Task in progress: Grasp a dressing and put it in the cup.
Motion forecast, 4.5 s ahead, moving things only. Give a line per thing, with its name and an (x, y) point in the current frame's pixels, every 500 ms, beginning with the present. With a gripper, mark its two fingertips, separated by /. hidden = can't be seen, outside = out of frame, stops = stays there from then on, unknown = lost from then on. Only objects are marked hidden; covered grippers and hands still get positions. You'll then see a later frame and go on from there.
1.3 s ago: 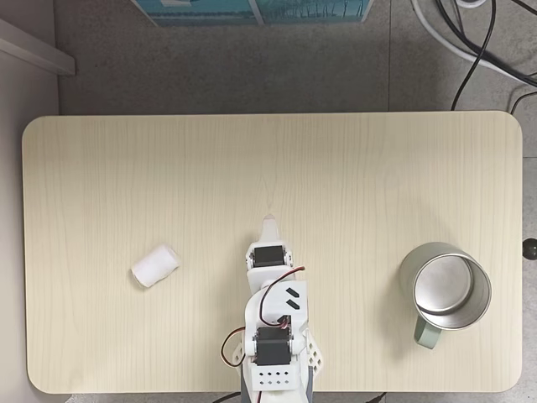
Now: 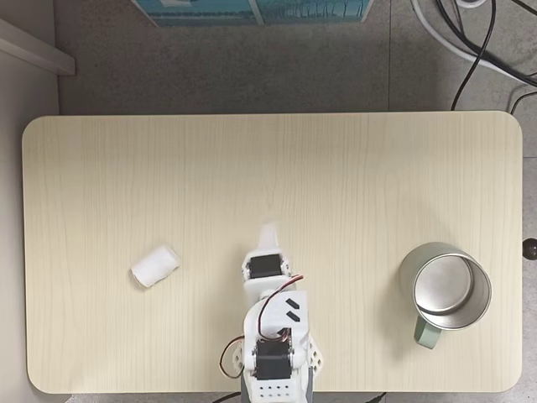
white gauze roll: (155, 266) (155, 266) (155, 266) (150, 264) (147, 264) (156, 257) (173, 237) (315, 248) (421, 281) (438, 293)
white robot gripper: (269, 221)/(269, 224) (189, 247)/(185, 244) (164, 274)/(144, 253) (157, 277)/(137, 256) (154, 275)/(138, 257) (161, 266)/(147, 250) (179, 246)/(165, 230) (313, 257)/(315, 240) (415, 291)/(429, 275) (441, 305)/(475, 282)

